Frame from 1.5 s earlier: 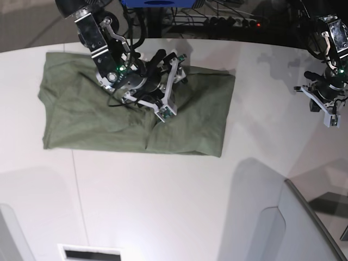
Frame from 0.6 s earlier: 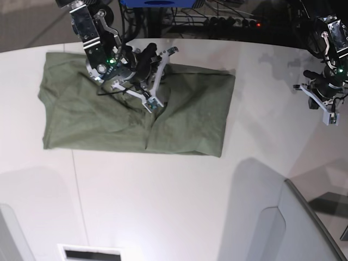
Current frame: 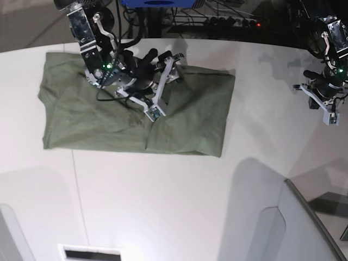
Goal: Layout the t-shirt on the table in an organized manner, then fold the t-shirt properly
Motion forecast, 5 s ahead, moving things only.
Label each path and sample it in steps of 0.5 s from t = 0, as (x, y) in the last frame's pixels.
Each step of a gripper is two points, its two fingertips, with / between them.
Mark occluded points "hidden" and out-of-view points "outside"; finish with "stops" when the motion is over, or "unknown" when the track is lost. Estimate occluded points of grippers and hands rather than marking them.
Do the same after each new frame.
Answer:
robot's left gripper: (313, 107)/(313, 107) (313, 107)/(313, 107) (312, 106)/(312, 106) (312, 106)/(312, 106) (311, 102)/(311, 102) (311, 102)/(311, 102) (311, 102)/(311, 102) (311, 101)/(311, 101) (309, 98)/(309, 98) (310, 101)/(310, 101) (308, 97)/(308, 97)
robot's right gripper: (185, 81)/(167, 90) (181, 84)/(174, 88) (166, 81)/(166, 81) (172, 99)/(157, 105) (162, 147)/(146, 151) (143, 154)/(140, 154) (163, 155)/(146, 153) (155, 148)/(151, 147) (149, 150)/(147, 149) (146, 156)/(139, 153) (154, 151)/(141, 146)

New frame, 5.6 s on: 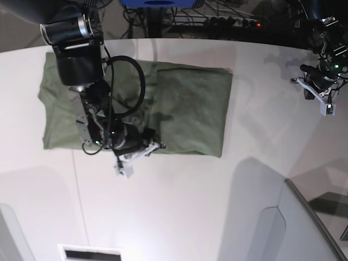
green t-shirt: (134, 105) (132, 106) (131, 107) (131, 107) (131, 107) (131, 107) (131, 107) (131, 107) (128, 108) (120, 112) (133, 113)
robot's left gripper: (308, 97)/(308, 97) (308, 97)/(308, 97) (308, 97)/(308, 97) (308, 97)/(308, 97) (302, 97)/(302, 97) (282, 98)/(282, 98) (252, 115)/(252, 115) (223, 119)/(223, 119) (218, 120)/(218, 120) (183, 118)/(183, 118) (177, 124)/(177, 124)
robot's right gripper: (159, 148)/(153, 146) (153, 150)/(151, 149) (148, 148)/(147, 147) (139, 170)/(124, 164) (66, 152)/(46, 139) (38, 121)/(22, 108) (63, 117)/(46, 105) (77, 114)/(63, 106) (71, 110)/(70, 109) (67, 130)/(65, 129) (110, 132)/(108, 131)

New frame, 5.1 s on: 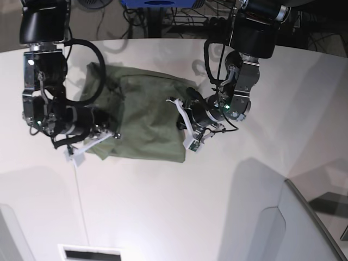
green t-shirt: (136, 114) (140, 114) (144, 114) (145, 115) (145, 115) (145, 115) (148, 115) (151, 114) stops
robot's left gripper: (177, 124)/(177, 124) (173, 120)/(173, 119) (173, 119)/(173, 119) (176, 123)/(176, 123) (244, 123)/(244, 123) (285, 109)/(285, 109) (284, 107)/(284, 107) (286, 105)/(286, 105) (285, 109)/(285, 109) (286, 108)/(286, 108) (289, 109)/(289, 109)
robot's right gripper: (117, 131)/(115, 130) (136, 139)/(134, 138) (148, 142)/(146, 140) (156, 137)/(154, 136) (157, 137)/(153, 136) (184, 134)/(169, 129) (217, 131)/(200, 129) (182, 139)/(166, 132) (122, 137)/(121, 136) (152, 121)/(151, 121) (174, 110)/(172, 109)

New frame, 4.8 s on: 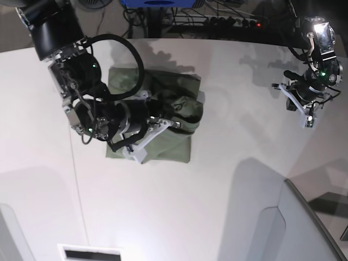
robot's left gripper: (290, 109)/(290, 109) (289, 109)/(289, 109) (289, 109)/(289, 109) (289, 109)/(289, 109) (289, 109)/(289, 109) (291, 108)/(291, 108) (305, 115)/(305, 115) (260, 116)/(260, 116) (229, 129)/(207, 127) (200, 120)/(183, 120) (184, 121)/(173, 119)
robot's right gripper: (172, 115)/(170, 115) (146, 135)/(145, 135) (146, 120)/(145, 119) (160, 140)/(159, 140) (194, 163)/(193, 163) (151, 108)/(150, 107) (163, 77)/(162, 77) (132, 121)/(131, 120) (117, 123)/(116, 122) (116, 119)/(115, 118) (115, 116)/(114, 115)

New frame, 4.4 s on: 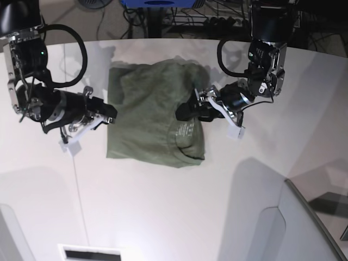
green t-shirt: (157, 113) (157, 112) (158, 111) (166, 108) (172, 105) (163, 107) stops
robot's left gripper: (200, 119)/(181, 118) (185, 120)/(171, 118) (184, 123)/(181, 122) (193, 121)/(191, 118) (181, 134)/(181, 130) (162, 130)/(162, 126) (162, 132)/(162, 128) (158, 149)/(160, 128) (150, 184)/(153, 160) (176, 108)/(176, 108) (185, 80)/(185, 79)
robot's right gripper: (117, 119)/(116, 119) (115, 115)/(114, 115) (102, 120)/(101, 119) (98, 120)/(97, 119) (98, 119)/(97, 118) (85, 122)/(85, 122) (87, 122)/(86, 121) (87, 122)/(86, 121) (92, 119)/(91, 118) (155, 89)/(153, 89) (151, 74)/(150, 74)

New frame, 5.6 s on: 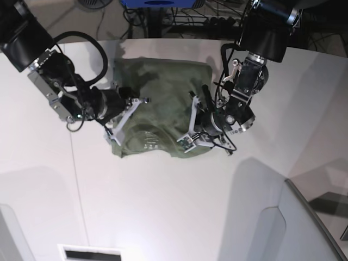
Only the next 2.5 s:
robot's left gripper: (195, 131)/(195, 131) (217, 141)/(217, 141) (267, 62)/(267, 61) outside outside (230, 5)/(230, 5)
robot's right gripper: (141, 103)/(139, 103) (95, 120)/(93, 120) (57, 40)/(56, 40) outside outside outside

